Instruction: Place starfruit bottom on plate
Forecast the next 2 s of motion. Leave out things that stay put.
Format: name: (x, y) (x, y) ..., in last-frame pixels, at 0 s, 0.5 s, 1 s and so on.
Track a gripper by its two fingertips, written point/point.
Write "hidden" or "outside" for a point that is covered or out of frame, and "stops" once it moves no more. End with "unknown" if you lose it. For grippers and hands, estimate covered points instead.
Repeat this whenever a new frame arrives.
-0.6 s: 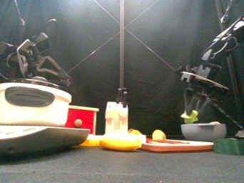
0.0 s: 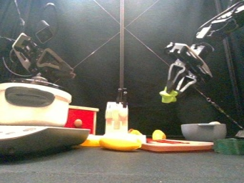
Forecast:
green starfruit piece: (169, 96) (156, 96) (152, 122) (156, 134) (163, 133)
left gripper: (73, 78)/(75, 74) (77, 85)/(79, 82) stops
right gripper: (168, 93)/(176, 95) (157, 92)/(164, 97) (153, 118)/(161, 122) (149, 128)/(159, 132) (147, 126)/(158, 131)

